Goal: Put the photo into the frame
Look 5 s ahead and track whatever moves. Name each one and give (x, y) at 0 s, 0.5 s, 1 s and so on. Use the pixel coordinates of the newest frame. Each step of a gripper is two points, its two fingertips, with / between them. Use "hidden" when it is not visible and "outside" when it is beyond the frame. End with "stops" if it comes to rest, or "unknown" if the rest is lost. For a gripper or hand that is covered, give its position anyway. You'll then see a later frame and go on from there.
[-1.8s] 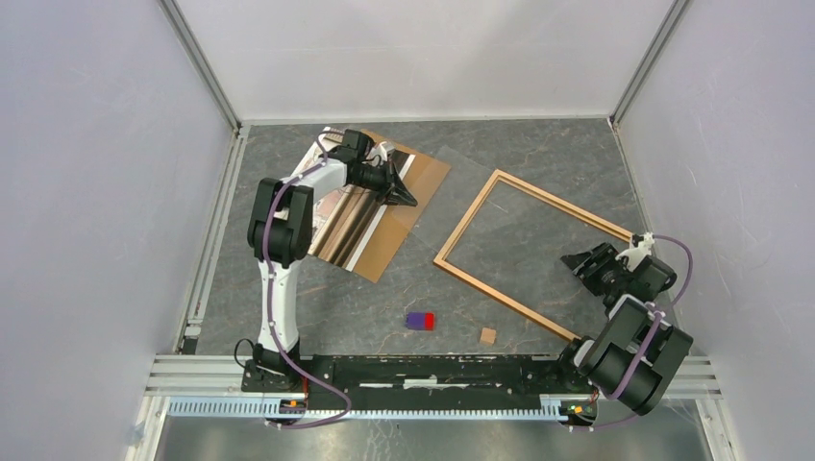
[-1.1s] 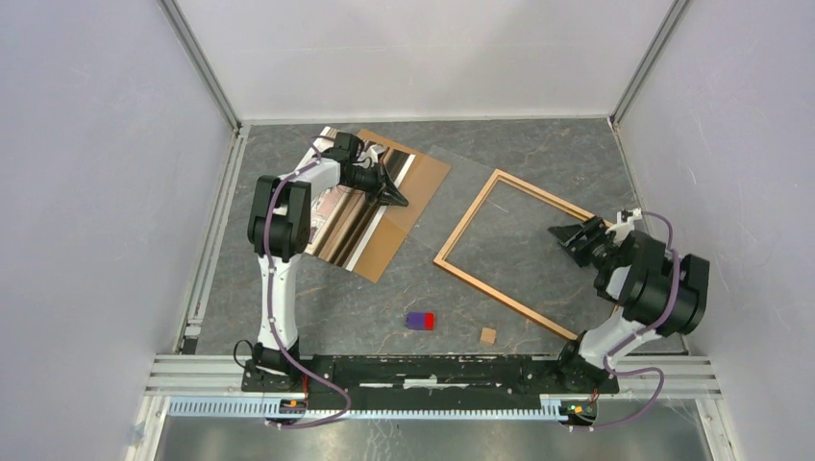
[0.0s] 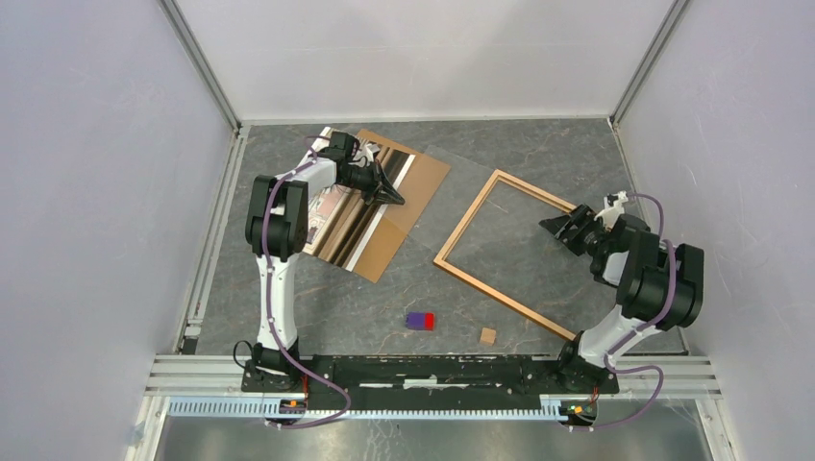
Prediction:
clear glass pane: (484, 214) (485, 218) (490, 219) (495, 219) (500, 219) (505, 222) (508, 225) stops
robot's left gripper: (404, 202)/(404, 202) (404, 202)/(404, 202) (409, 200)/(409, 200) (412, 200)/(412, 200) (420, 200)/(420, 200) (425, 201)/(425, 201) stops
robot's right gripper: (540, 222)/(553, 232) (535, 239)/(537, 242) (540, 252)/(540, 252) (544, 255)/(544, 255) (551, 257)/(551, 257) (558, 258)/(558, 258) (560, 261)/(560, 261) (561, 267)/(561, 267) (569, 265)/(569, 265) stops

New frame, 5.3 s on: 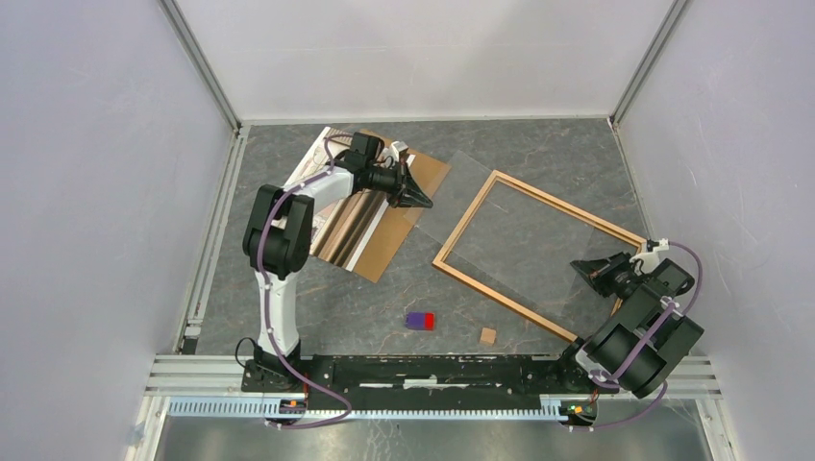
wooden picture frame: (540, 255) (540, 255) (541, 255) (541, 255) (541, 255) (541, 255) (541, 255) (539, 253) (532, 245) stops
clear glass pane: (513, 229) (516, 230) (515, 230) (505, 230) (486, 226) (461, 215) (435, 201) (418, 193) (414, 188) (421, 195) (427, 204)
robot's left gripper: (430, 204)/(430, 204) (434, 202)/(434, 202) (431, 202)/(431, 202) (428, 205)/(428, 205) (399, 204)/(399, 204) (381, 198)/(381, 198) (355, 199)/(355, 199) (336, 195)/(336, 195) (340, 190)/(340, 190) (348, 189)/(348, 189) (356, 196)/(356, 196)
robot's right gripper: (575, 262)/(575, 262) (579, 263)/(579, 263) (598, 266)/(598, 266) (598, 260)/(600, 262) (550, 251)/(568, 262) (537, 219)/(558, 232) (507, 190)/(528, 204) (480, 173)/(497, 189) (467, 155)/(480, 173) (498, 197)/(516, 208) (483, 221)/(495, 230)

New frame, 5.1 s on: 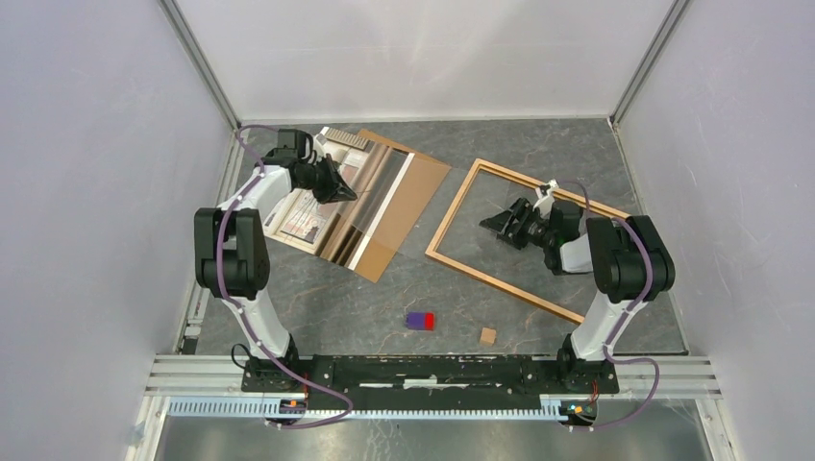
clear glass pane: (429, 206) (443, 212) (474, 221) (504, 229) (518, 233) (524, 230) (529, 230) stops
robot's left gripper: (356, 197)/(356, 197) (367, 199)/(367, 199) (380, 216)/(395, 204) (386, 197)/(410, 190) (394, 205)/(417, 199) (398, 209)/(420, 203) (405, 218)/(423, 212) (421, 243)/(440, 241) (444, 280)/(462, 270) (451, 276)/(458, 268) (439, 253)/(441, 248)
robot's right gripper: (481, 223)/(491, 231) (485, 222)/(490, 227) (524, 233)/(524, 233) (553, 248)/(553, 248) (561, 253)/(561, 253) (562, 249)/(562, 249) (574, 253)/(574, 253) (582, 257)/(582, 257) (583, 256)/(583, 256) (580, 252)/(580, 252) (574, 247)/(574, 247)

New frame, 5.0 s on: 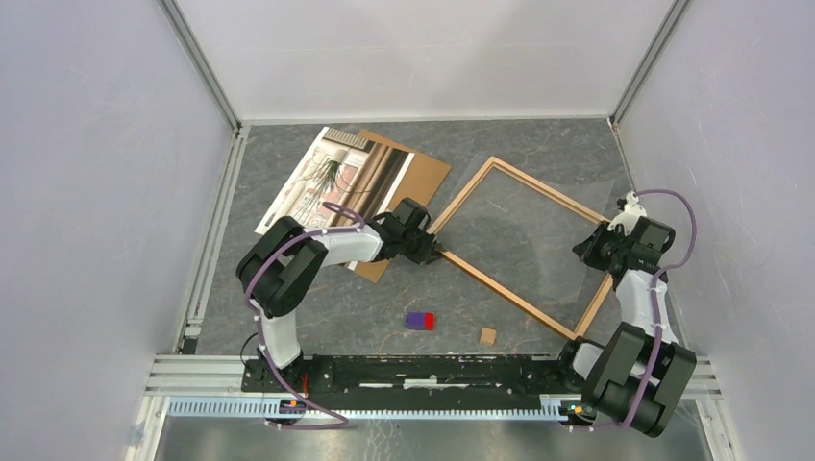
clear glass pane: (534, 233) (527, 236) (523, 241) stops
robot's left gripper: (440, 254)/(442, 249) (419, 256)/(436, 236) (402, 203)/(426, 191) (405, 203)/(430, 197) (404, 205)/(429, 198) (404, 205)/(428, 198) (404, 205)/(428, 198) (405, 206)/(429, 199) (407, 211)/(430, 204) (407, 222)/(432, 214) (414, 224)/(432, 219)
robot's right gripper: (574, 248)/(574, 248) (563, 257)/(563, 257) (564, 260)/(564, 260) (565, 266)/(565, 266) (567, 270)/(567, 270) (570, 272)/(570, 272) (572, 274)/(572, 274) (572, 275)/(572, 275) (567, 274)/(574, 279) stops

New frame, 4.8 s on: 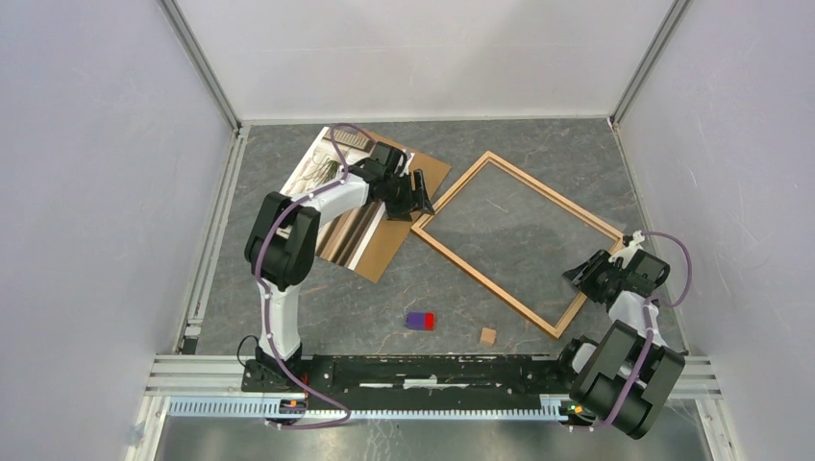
wooden picture frame: (520, 243) (528, 247) (535, 251) stops
clear glass pane: (520, 243) (528, 247) (535, 251) stops
robot's left gripper: (413, 219)/(433, 213) (415, 228)/(433, 222) (415, 235)/(437, 226) (422, 231)/(444, 220) (428, 230)/(449, 219) (425, 246)/(449, 233) (425, 250)/(449, 236) (424, 251)/(449, 237) (423, 232)/(448, 224) (434, 220)/(453, 222) (408, 229)/(431, 228)
robot's right gripper: (565, 274)/(572, 280) (562, 265)/(578, 278) (587, 268)/(616, 290) (556, 221)/(589, 231) (512, 175)/(537, 180) (516, 172)/(539, 177) (515, 180)/(537, 185) (512, 187)/(533, 192) (545, 199)/(579, 206) (543, 252)/(576, 260) (484, 269)/(502, 259)

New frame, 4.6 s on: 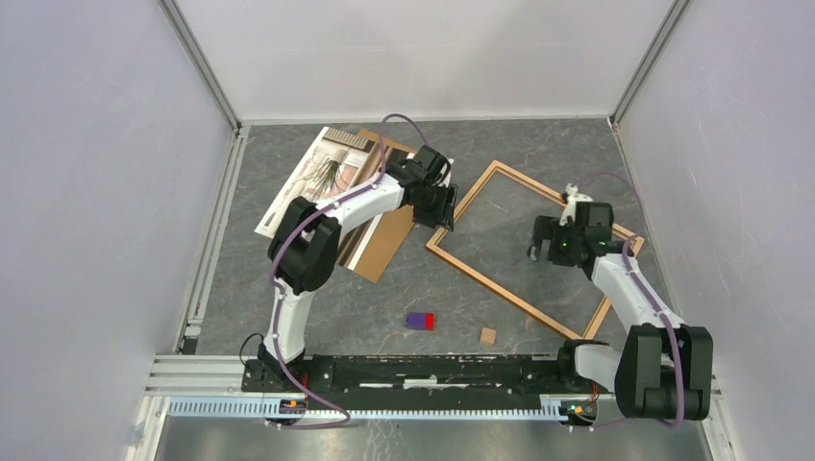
wooden picture frame: (535, 251) (535, 251) (535, 251) (533, 246) (532, 240) (530, 239) (527, 239) stops
clear glass pane: (535, 251) (535, 251) (535, 251) (533, 246) (532, 240) (530, 239) (527, 239) stops
robot's left gripper: (436, 226)/(452, 229) (387, 227)/(408, 221) (394, 246)/(412, 236) (409, 238)/(421, 218) (427, 235)/(438, 213) (455, 231)/(460, 215) (457, 222)/(456, 212) (453, 221)/(452, 208) stops
robot's right gripper: (527, 253)/(560, 256) (475, 279)/(489, 267) (478, 281)/(483, 274) (477, 271)/(477, 271) (472, 257)/(472, 257) (469, 256)/(469, 256) (455, 255)/(465, 245) (493, 221)/(526, 211) (534, 175)/(567, 177) (533, 167)/(563, 169) (539, 169)/(567, 172)

